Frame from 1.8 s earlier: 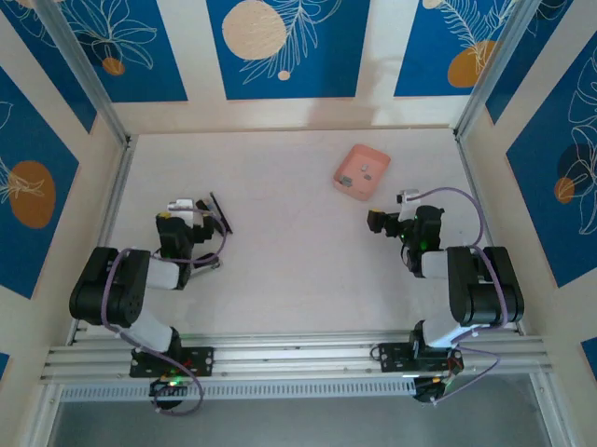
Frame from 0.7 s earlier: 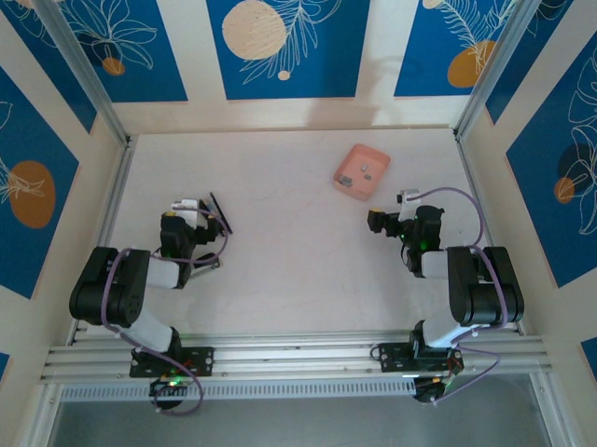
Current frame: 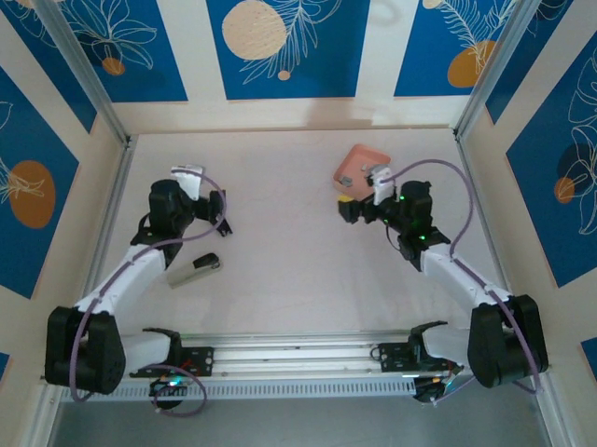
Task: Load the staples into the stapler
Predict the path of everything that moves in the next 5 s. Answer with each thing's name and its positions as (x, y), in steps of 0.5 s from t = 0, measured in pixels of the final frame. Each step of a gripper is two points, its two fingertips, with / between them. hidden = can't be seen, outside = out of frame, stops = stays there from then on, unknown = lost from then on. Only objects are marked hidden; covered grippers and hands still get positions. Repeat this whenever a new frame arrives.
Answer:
beige stapler with black tip: (195, 270) (195, 270) (195, 270) (195, 270) (195, 270) (216, 269) (246, 268) (281, 271) stops
robot's left gripper: (192, 184)/(220, 190) (189, 211)/(217, 209) (185, 218)/(209, 210) (184, 220)/(207, 210) (174, 224)/(195, 210) (176, 224)/(196, 210) (183, 220)/(200, 209) (193, 216)/(210, 208) (200, 205)/(218, 204) (241, 208)/(252, 225) (285, 244)/(284, 266)
robot's right gripper: (340, 197)/(367, 180) (263, 251)/(269, 220) (229, 276)/(223, 249) (217, 269)/(212, 244) (211, 269)/(208, 252) (213, 267)/(211, 259) (261, 268)/(261, 260) (298, 273)/(299, 264) (295, 269)/(301, 252) (307, 249)/(321, 239) (340, 238)/(354, 239)

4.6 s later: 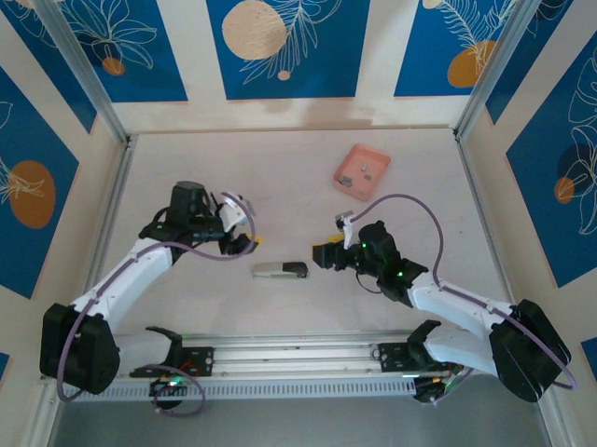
beige stapler with black tip: (281, 271) (281, 271) (281, 271) (281, 271) (281, 268) (281, 261) (284, 255) (284, 251) (284, 245) (280, 225) (279, 215)
robot's left gripper: (255, 218)/(262, 239) (293, 250)/(290, 271) (309, 259)/(306, 274) (305, 267)/(303, 276) (305, 266)/(304, 273) (293, 246)/(295, 254) (295, 237)/(296, 244) (295, 235)/(297, 242) (290, 225)/(292, 232) (287, 199)/(290, 207) (284, 183)/(288, 192)
robot's right gripper: (313, 246)/(329, 239) (340, 239)/(354, 240) (339, 242)/(352, 244) (340, 244)/(353, 247) (340, 246)/(352, 249) (314, 246)/(325, 246) (305, 252)/(313, 253) (304, 246)/(306, 246) (317, 249)/(318, 250) (314, 250)/(317, 254) (308, 251)/(316, 257)

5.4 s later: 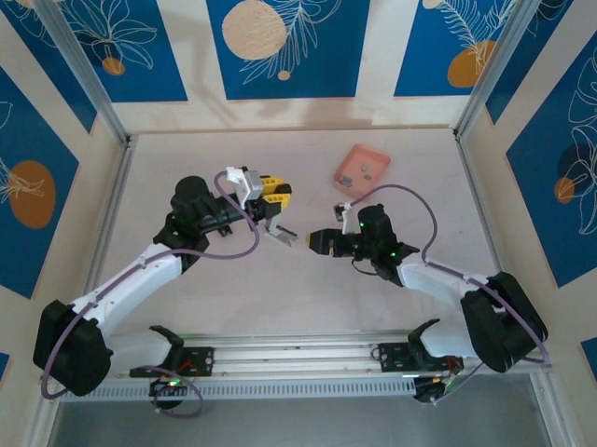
beige stapler with black tip: (280, 216) (284, 219) (286, 218) (293, 222) (313, 229) (343, 242) (351, 248) (345, 245) (340, 242) stops
robot's left gripper: (284, 185)/(288, 193) (288, 189)/(291, 197) (290, 189)/(292, 198) (289, 185)/(292, 196) (272, 173)/(287, 197) (249, 199)/(270, 213) (247, 205)/(268, 217) (246, 207)/(267, 219) (246, 208)/(267, 220) (245, 208)/(267, 220) (222, 204)/(247, 209)
robot's right gripper: (306, 239)/(318, 239) (291, 239)/(299, 217) (278, 239)/(279, 222) (280, 232)/(280, 225) (299, 233)/(302, 228) (340, 243)/(346, 242) (352, 251)/(358, 251) (340, 243)/(346, 243) (336, 243)/(346, 243) (338, 241)/(344, 241) (328, 233)/(345, 232)

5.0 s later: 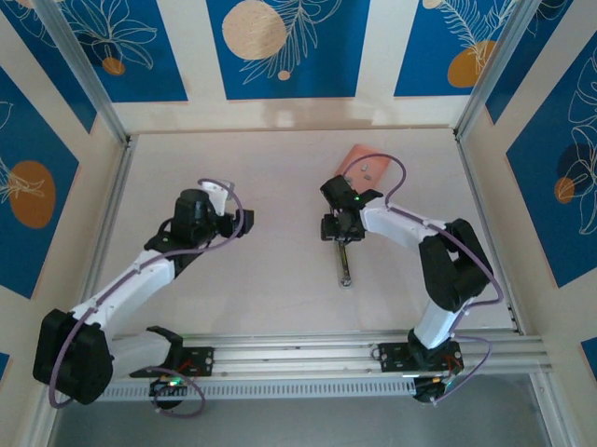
black stapler: (215, 215) (215, 215) (215, 215) (215, 215) (214, 217) (217, 218) (223, 226) (222, 234) (223, 236) (227, 239) (231, 239)
robot's left gripper: (225, 206)/(250, 211) (197, 199)/(228, 193) (195, 201)/(224, 191) (197, 207)/(224, 198) (199, 210)/(221, 204) (206, 211)/(219, 207) (213, 212)/(225, 205) (211, 221)/(221, 214) (213, 227)/(224, 219) (216, 227)/(227, 220) (220, 228)/(231, 221)
robot's right gripper: (329, 234)/(346, 234) (317, 225)/(336, 224) (312, 229)/(331, 228) (311, 230)/(329, 229) (309, 230)/(327, 229) (304, 228)/(321, 227) (256, 241)/(270, 236) (240, 252)/(254, 247) (238, 247)/(252, 240) (226, 246)/(240, 239) (226, 240)/(240, 235)

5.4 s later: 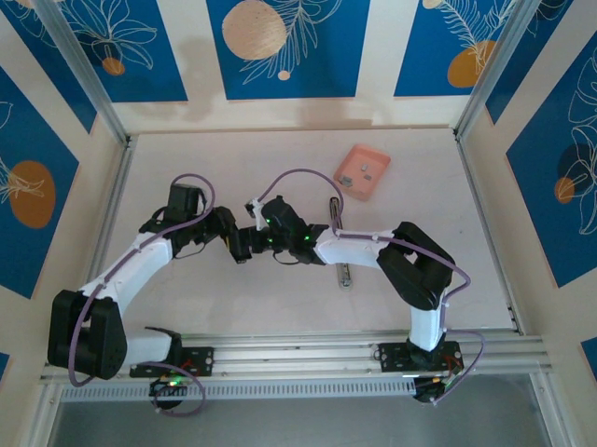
black stapler: (233, 238) (236, 236) (250, 235) (269, 230) (283, 216) (292, 204) (292, 202) (290, 204) (290, 207) stops
robot's left gripper: (222, 227)/(232, 220) (223, 224)/(234, 216) (227, 219)/(247, 206) (236, 188)/(252, 183) (246, 173)/(254, 176) (261, 174)/(265, 184) (267, 182)/(271, 200) (273, 187)/(275, 205) (282, 199)/(283, 210) (283, 196)/(284, 212) (283, 199)/(284, 207)
robot's right gripper: (229, 241)/(245, 237) (232, 238)/(241, 236) (249, 239)/(257, 237) (269, 233)/(276, 232) (287, 220)/(293, 218) (296, 211)/(300, 206) (299, 210)/(301, 203) (297, 216)/(297, 207) (296, 218)/(296, 208) stops

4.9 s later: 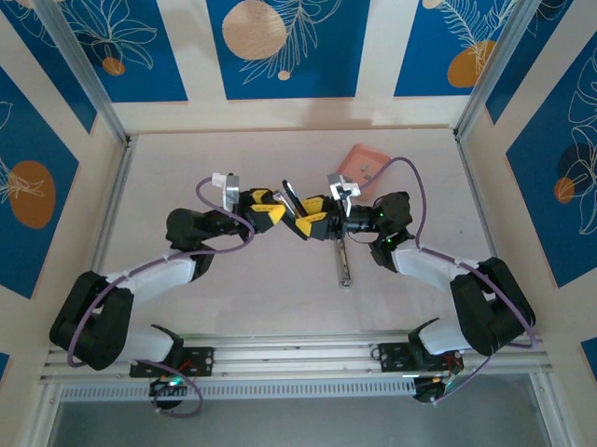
black stapler: (288, 210) (287, 214) (274, 231) (259, 248) (252, 256) (254, 255) (254, 255) (259, 256) (265, 251) (268, 242) (271, 232)
robot's left gripper: (283, 199)/(284, 207) (283, 202)/(284, 210) (271, 219)/(274, 228) (258, 242)/(261, 251) (258, 245)/(260, 255) (259, 243)/(261, 253) (260, 243)/(262, 253) (261, 246)/(263, 255) (262, 228)/(265, 237) (260, 204)/(265, 213) (271, 206)/(274, 216)
robot's right gripper: (296, 221)/(295, 211) (296, 224)/(295, 214) (289, 225)/(295, 210) (277, 230)/(289, 221) (267, 238)/(281, 232) (272, 242)/(284, 240) (274, 243)/(281, 242) (292, 254)/(299, 255) (294, 255)/(306, 259) (289, 255)/(304, 253) (300, 240)/(316, 223)

